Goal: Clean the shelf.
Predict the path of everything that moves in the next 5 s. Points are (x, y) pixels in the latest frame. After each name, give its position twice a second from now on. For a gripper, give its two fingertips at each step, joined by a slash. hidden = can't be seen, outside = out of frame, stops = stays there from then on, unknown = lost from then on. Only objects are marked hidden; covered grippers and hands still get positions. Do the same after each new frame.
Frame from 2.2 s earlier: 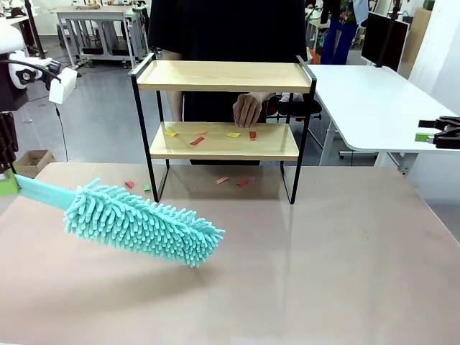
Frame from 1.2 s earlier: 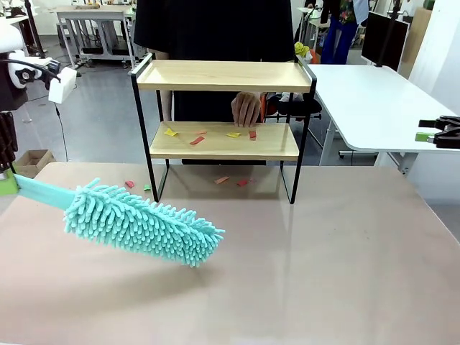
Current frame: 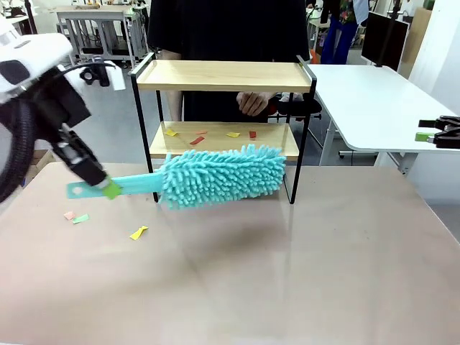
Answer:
turquoise microfiber duster: (194, 180) (224, 147) (229, 147) (247, 147) (264, 137) (273, 130) (277, 126) (277, 132) (275, 139) (270, 141) (246, 138)
robot's left gripper: (119, 194)/(117, 191) (179, 179)/(174, 177) (181, 181)/(176, 179) (214, 182)/(209, 180) (247, 167)/(241, 167) (264, 161)/(258, 161) (283, 155)/(277, 156) (282, 166)/(277, 167) (283, 177)/(278, 178) (282, 178)/(277, 179) (257, 170)/(252, 171)

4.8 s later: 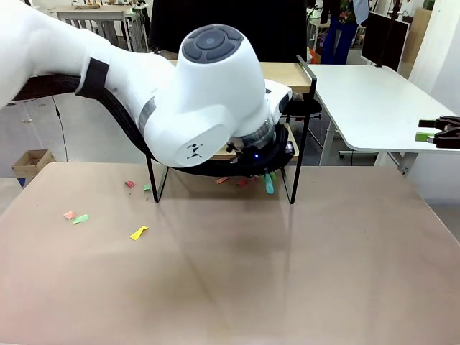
turquoise microfiber duster: (264, 141) (219, 134) (183, 133) (164, 132) (167, 130) (173, 127) (174, 140) (170, 166) (166, 192) (146, 218) (121, 245)
yellow paper scrap: hidden (170, 132) (148, 156) (142, 190) (142, 192) (142, 192) hidden hidden hidden hidden (142, 192)
robot's left gripper: (272, 177)/(267, 178) (224, 165)/(218, 166) (176, 172)/(171, 172) (146, 165)/(139, 164) (149, 164)/(143, 163) (164, 154)/(158, 153) (176, 154)/(170, 151) (140, 170)/(137, 167) (86, 197)/(84, 193) (32, 254)/(32, 249) outside

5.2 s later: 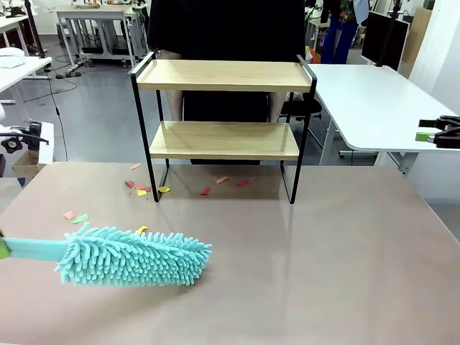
turquoise microfiber duster: (111, 256) (111, 256) (112, 256) (112, 256) (112, 256) (112, 256) (112, 256) (158, 236) (203, 217) (226, 210) (234, 211)
robot's left gripper: outside outside outside outside outside outside outside (65, 246)/(65, 242) (156, 232)/(152, 230) (194, 240)/(189, 238) (198, 241)/(193, 240)

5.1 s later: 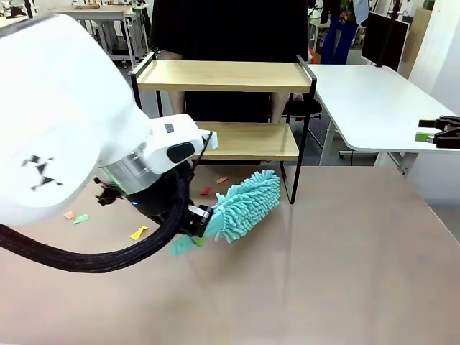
turquoise microfiber duster: (236, 211) (259, 207) (264, 197) (266, 190) (268, 187) (268, 190) (265, 190) (249, 189) (221, 187) (187, 183) (173, 181)
robot's left gripper: (203, 242)/(197, 240) (238, 238)/(232, 236) (254, 228)/(248, 228) (262, 219)/(257, 219) (269, 216)/(264, 216) (278, 232)/(273, 232) (279, 229)/(274, 230) (261, 226)/(256, 226) (227, 224)/(222, 224) (176, 217)/(171, 217) (163, 206)/(158, 206)

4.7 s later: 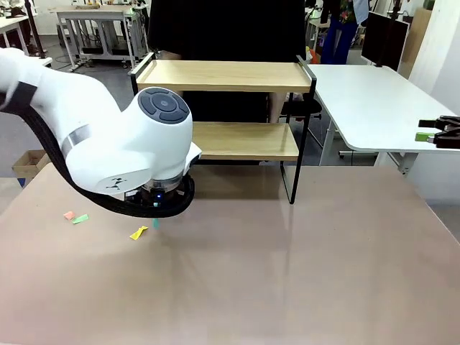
turquoise microfiber duster: (172, 182) (173, 181) (177, 180) (185, 183) (205, 186) (196, 193) (162, 207) (119, 213) (108, 215) stops
robot's left gripper: (160, 214)/(154, 214) (161, 209)/(156, 209) (171, 206)/(166, 206) (172, 209)/(167, 208) (174, 208)/(171, 207) (145, 211)/(142, 209) (85, 221)/(84, 219) outside outside stops

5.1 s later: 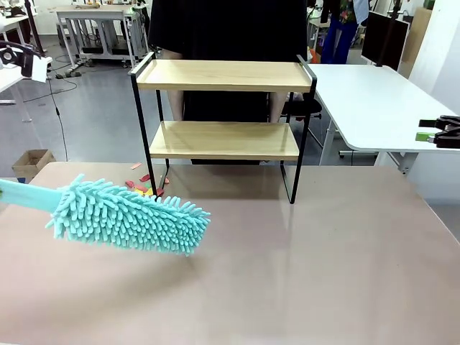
turquoise microfiber duster: (107, 215) (116, 185) (147, 156) (186, 163) (198, 172) stops
robot's left gripper: outside outside (50, 163)/(51, 160) (90, 174)/(92, 170) (91, 180)/(94, 176) stops
robot's right gripper: (419, 125)/(416, 136) (409, 102)/(414, 115) (379, 93)/(392, 103) (362, 108)/(379, 113) (362, 109)/(380, 114) (340, 116)/(359, 125) (306, 150)/(319, 167) (294, 155)/(303, 171) (274, 163)/(285, 180) (257, 171)/(269, 189) (252, 174)/(254, 177)

